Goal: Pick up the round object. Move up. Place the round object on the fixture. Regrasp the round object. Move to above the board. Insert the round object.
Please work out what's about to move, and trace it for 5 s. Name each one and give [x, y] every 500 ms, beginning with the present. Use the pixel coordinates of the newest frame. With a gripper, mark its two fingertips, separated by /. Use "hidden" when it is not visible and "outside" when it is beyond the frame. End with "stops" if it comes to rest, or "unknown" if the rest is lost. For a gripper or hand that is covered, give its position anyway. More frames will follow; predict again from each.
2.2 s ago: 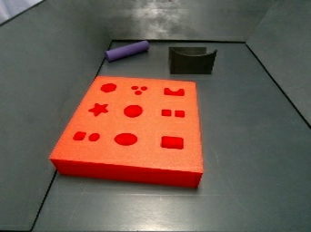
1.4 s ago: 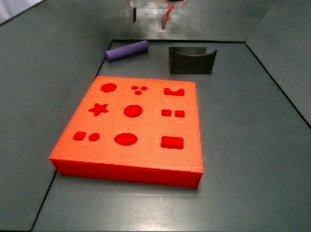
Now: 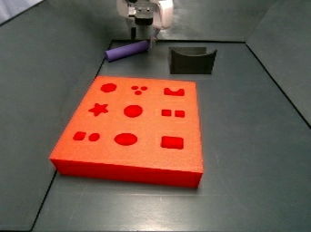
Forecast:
purple cylinder: [127, 51] [127, 51] [128, 53] [129, 52] [129, 48] [128, 40] [127, 28] [126, 13] [128, 2] [143, 2] [167, 6]
gripper: [153, 47]/[135, 41] [152, 54]/[134, 47] [146, 54]/[139, 51] [147, 52]/[140, 49] [148, 51]/[140, 48] [147, 41]/[139, 38] [148, 28]/[139, 26] [148, 15]/[139, 13] outside outside [182, 0]/[166, 0]

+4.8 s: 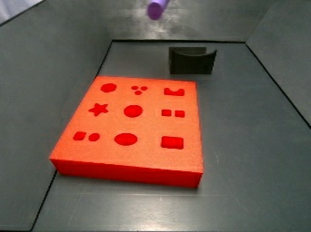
purple cylinder: [159, 5] [180, 8] [193, 6] [198, 0] [194, 1] [194, 20] [194, 39] [194, 46] stops
gripper: outside [191, 0]/[175, 1] [198, 4]/[183, 5] [202, 3]/[188, 3] [201, 7]/[187, 7] [198, 33]/[185, 33] [197, 54]/[185, 54] [203, 59]/[180, 59] [208, 46]/[180, 46] [213, 25]/[182, 25] [224, 4]/[189, 2]

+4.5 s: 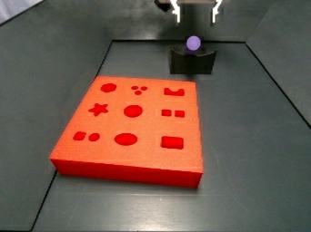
purple cylinder: [192, 48] [192, 48] [192, 48] [192, 48] [192, 48] [192, 48] [192, 48] [192, 48] [192, 48] [192, 48] [195, 41]
gripper: [213, 25]/[182, 25] [224, 4]/[189, 2] outside outside outside outside outside outside [218, 20]/[185, 19] [213, 45]/[182, 45] [206, 44]/[192, 43]

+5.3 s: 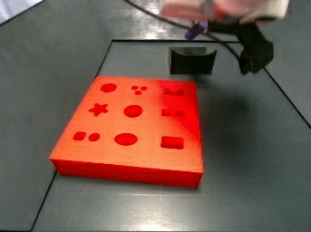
purple cylinder: [197, 30] [196, 17] [194, 4] [176, 2] [158, 3] [152, 10] [148, 18] [135, 37] [125, 57] [123, 71] [125, 72]
gripper: [208, 29]/[193, 27] outside outside outside outside outside outside [148, 16]/[119, 13] [139, 46]/[114, 45] [135, 59]/[111, 58] [144, 58]/[120, 56]

